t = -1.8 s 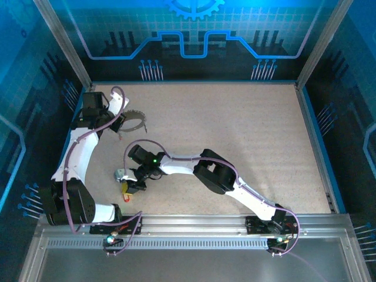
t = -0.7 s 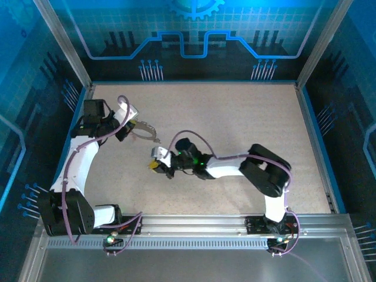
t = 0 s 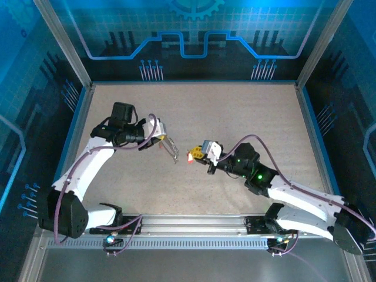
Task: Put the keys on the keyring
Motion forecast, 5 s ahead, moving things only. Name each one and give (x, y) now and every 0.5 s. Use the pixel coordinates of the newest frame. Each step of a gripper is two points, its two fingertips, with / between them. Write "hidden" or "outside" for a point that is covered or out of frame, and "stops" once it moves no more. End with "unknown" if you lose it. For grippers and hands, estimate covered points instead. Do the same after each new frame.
large metal keyring with attached keys: (169, 147) (184, 154) (192, 159) (193, 159) (194, 159) (195, 158) (196, 158) (196, 157) (196, 157) (200, 155) (202, 157)
key with red tag: (190, 158) (193, 157) (196, 158) (196, 159) (197, 161) (197, 158) (198, 155) (199, 153) (200, 151) (202, 149) (206, 153)
robot's left gripper: (163, 136)/(163, 136) (183, 153)/(183, 153) (190, 151)/(190, 152) (190, 150)/(190, 150) (193, 149)/(193, 150) (193, 149)/(193, 149) (193, 148)/(193, 149) (196, 149)/(196, 150) (195, 148)/(195, 148) (197, 144)/(197, 144) (201, 148)/(201, 148)
robot's right gripper: (191, 151)/(191, 151) (203, 152)/(203, 152) (195, 155)/(195, 155) (195, 152)/(195, 151) (196, 149)/(196, 149) (198, 149)/(198, 149) (199, 149)/(199, 149) (199, 148)/(199, 148) (203, 145)/(203, 145) (203, 144)/(204, 144) (207, 148)/(210, 143)

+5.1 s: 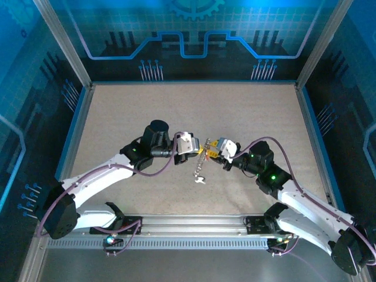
large metal keyring with attached keys: (203, 158) (203, 161) (204, 163) (205, 163) (206, 163) (205, 164) (204, 165) (203, 166) (202, 167) (203, 164) (203, 161)
key with red tag: (207, 155) (207, 156) (208, 158) (208, 158) (209, 159) (209, 159) (209, 161) (208, 163) (207, 163) (207, 160) (207, 158)
robot's left gripper: (202, 149)/(202, 149) (205, 153)/(205, 153) (206, 153)/(206, 154) (205, 154)/(205, 154) (207, 155)/(207, 155) (208, 155)/(208, 155) (207, 153)/(207, 157) (205, 154)/(205, 159) (205, 157)/(205, 158) (204, 154)/(204, 154) (205, 151)/(205, 151)
robot's right gripper: (208, 150)/(210, 145) (207, 155)/(209, 151) (209, 157)/(212, 149) (211, 156)/(212, 152) (210, 157)/(211, 153) (210, 157)/(210, 154) (210, 156)/(210, 156) (208, 158)/(208, 158) (208, 159)/(208, 158) (208, 158)/(209, 154) (208, 156)/(209, 152)

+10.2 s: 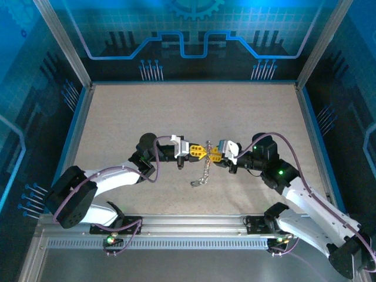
large metal keyring with attached keys: (207, 163) (207, 163) (207, 163) (203, 164) (202, 165) (203, 166) (204, 166) (202, 165) (202, 165) (204, 167) (200, 167)
key with red tag: (209, 158) (210, 159) (210, 160) (208, 160) (205, 161) (204, 161) (204, 162) (203, 162) (203, 162) (204, 163) (200, 163)
robot's left gripper: (207, 153)/(207, 153) (207, 153)/(207, 153) (206, 153)/(206, 155) (203, 153)/(203, 158) (203, 154)/(203, 158) (203, 157)/(203, 157) (202, 159)/(202, 159) (202, 155)/(202, 155) (204, 154)/(204, 154) (200, 151)/(200, 158) (198, 155)/(199, 160)
robot's right gripper: (210, 156)/(211, 153) (209, 156)/(210, 152) (210, 155)/(210, 155) (209, 155)/(209, 155) (207, 157)/(207, 157) (206, 157)/(207, 156) (206, 157)/(207, 152) (205, 158)/(205, 154) (204, 156)/(204, 155) stops

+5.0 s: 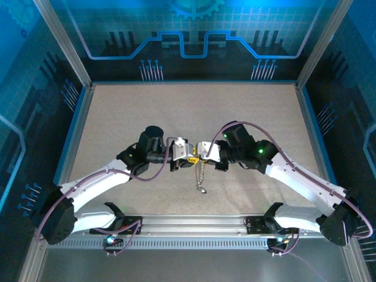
key with red tag: (200, 163) (201, 161) (202, 161) (203, 161) (203, 160) (203, 161) (205, 163) (209, 166) (204, 164) stops

